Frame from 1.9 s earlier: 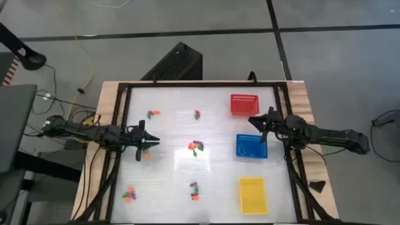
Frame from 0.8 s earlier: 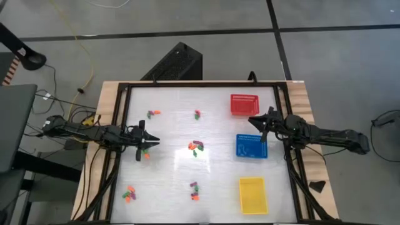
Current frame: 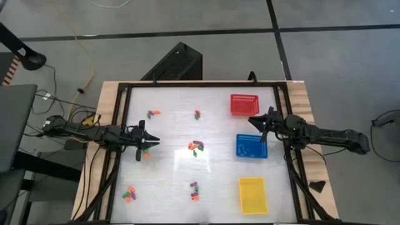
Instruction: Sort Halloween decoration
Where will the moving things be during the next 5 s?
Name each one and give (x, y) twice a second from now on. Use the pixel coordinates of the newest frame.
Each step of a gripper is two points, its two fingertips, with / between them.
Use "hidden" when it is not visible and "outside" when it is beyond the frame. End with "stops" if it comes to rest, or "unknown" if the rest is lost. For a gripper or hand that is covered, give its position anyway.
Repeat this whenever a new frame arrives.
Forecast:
robot's left gripper: (160, 141)/(160, 143) (160, 141)/(160, 143) (160, 141)/(160, 143) (160, 141)/(160, 143) (160, 138)/(160, 141) (159, 131)/(160, 133) (159, 134)/(159, 136) stops
robot's right gripper: (246, 121)/(247, 119) (246, 121)/(247, 119) (246, 121)/(247, 119) (246, 121)/(247, 119) (246, 121)/(247, 119) (248, 118)/(248, 116) (222, 129)/(223, 126) (195, 140)/(196, 136) (194, 140)/(196, 133) (194, 143)/(196, 136) (197, 143)/(197, 139)

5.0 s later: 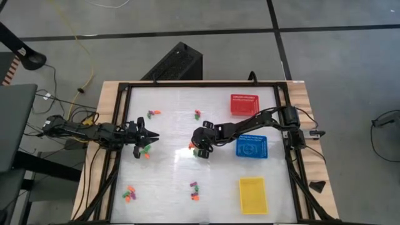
robot's right gripper: (197, 143)/(197, 139) (201, 132)/(201, 131) (233, 103)/(233, 102) (241, 100)/(242, 99) (241, 101)/(243, 99) (236, 109)/(241, 104) (204, 144)/(206, 138) (188, 183)/(187, 175) (191, 187)/(189, 179) (190, 190)/(187, 182) (195, 198)/(191, 191)

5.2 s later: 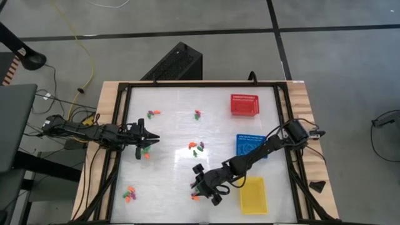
robot's right gripper: (195, 195)/(192, 188) (198, 196)/(194, 189) (197, 194)/(194, 187) (197, 190)/(195, 186) (199, 189)/(197, 185) (206, 178)/(205, 175) (214, 161)/(213, 158) (207, 171)/(206, 167) (207, 176)/(204, 170) (212, 167)/(211, 166) (240, 147)/(240, 146)

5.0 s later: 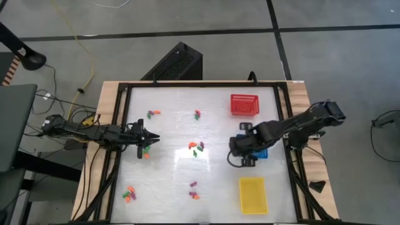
robot's right gripper: (240, 147)/(240, 146) (250, 143)/(250, 142) (250, 146)/(253, 140) (221, 138)/(224, 133) (181, 119)/(183, 113) (161, 110)/(163, 105) (180, 137)/(182, 132) (191, 144)/(192, 138) (195, 145)/(195, 139) stops

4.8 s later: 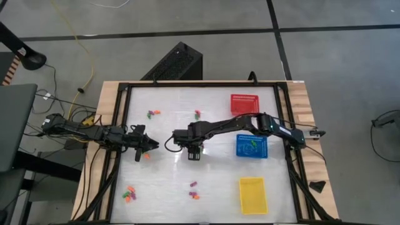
robot's left gripper: (159, 145)/(159, 147) (159, 145)/(159, 147) (159, 145)/(159, 147) (159, 145)/(159, 147) (159, 143)/(159, 146) (160, 141)/(160, 144) (159, 138)/(158, 142) (160, 122)/(162, 129) (155, 137)/(157, 143) (149, 142)/(151, 147) (146, 144)/(148, 149)
robot's right gripper: (193, 148)/(194, 140) (194, 144)/(195, 142) (209, 157)/(209, 154) (247, 175)/(248, 173) (252, 188)/(253, 186) (253, 191)/(256, 187) (252, 193)/(256, 187) (211, 159)/(212, 152) (210, 150)/(210, 143) (213, 164)/(213, 157) (215, 169)/(214, 162)

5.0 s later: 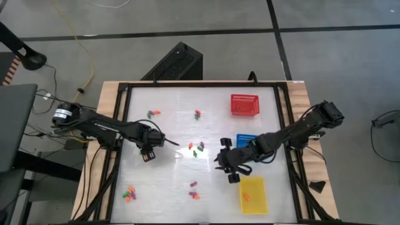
robot's left gripper: (146, 144)/(148, 149) (155, 144)/(155, 144) (192, 149)/(192, 150) (232, 147)/(232, 148) (247, 144)/(247, 145) (243, 143)/(243, 149) (204, 125)/(204, 132) (159, 127)/(161, 134) (158, 154)/(159, 160) (164, 120)/(167, 126) (158, 109)/(160, 114)
robot's right gripper: (215, 169)/(214, 162) (224, 166)/(223, 159) (222, 154)/(223, 147) (229, 146)/(231, 138) (236, 143)/(239, 135) (236, 143)/(239, 136) (236, 143)/(239, 136) (234, 146)/(237, 139) (232, 139)/(235, 132) (228, 136)/(232, 129) (228, 136)/(231, 129)

